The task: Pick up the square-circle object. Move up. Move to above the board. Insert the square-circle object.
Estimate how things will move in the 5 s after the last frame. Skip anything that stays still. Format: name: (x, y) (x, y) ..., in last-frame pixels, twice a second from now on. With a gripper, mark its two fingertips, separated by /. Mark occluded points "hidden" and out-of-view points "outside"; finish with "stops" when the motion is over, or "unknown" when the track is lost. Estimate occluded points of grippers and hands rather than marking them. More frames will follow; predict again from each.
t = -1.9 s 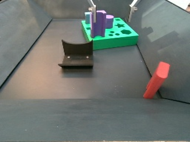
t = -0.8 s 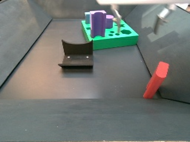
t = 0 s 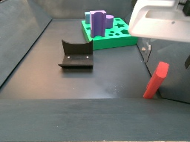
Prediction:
red square-circle peg: (156, 80) (156, 80) (156, 80) (156, 80) (157, 80) (156, 79) (158, 74) (165, 60) (172, 41) (175, 24) (165, 14)
gripper: (148, 60)/(184, 66) (148, 67)/(183, 75) (143, 69)/(177, 77) (144, 73)/(177, 81) (151, 74)/(165, 77) (150, 73)/(165, 77) (152, 67)/(167, 71) (157, 57)/(173, 60) (162, 37)/(180, 41) (172, 14)/outside outside

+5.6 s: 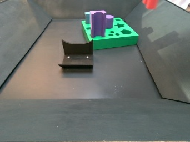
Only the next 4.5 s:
red square-circle peg: (152, 2) hidden hidden hidden hidden hidden (110, 2) (118, 6) (117, 7) (116, 8)
gripper: outside outside outside outside outside outside outside (115, 1)/(119, 2) (116, 3)/(119, 4) (116, 5)/(119, 7)

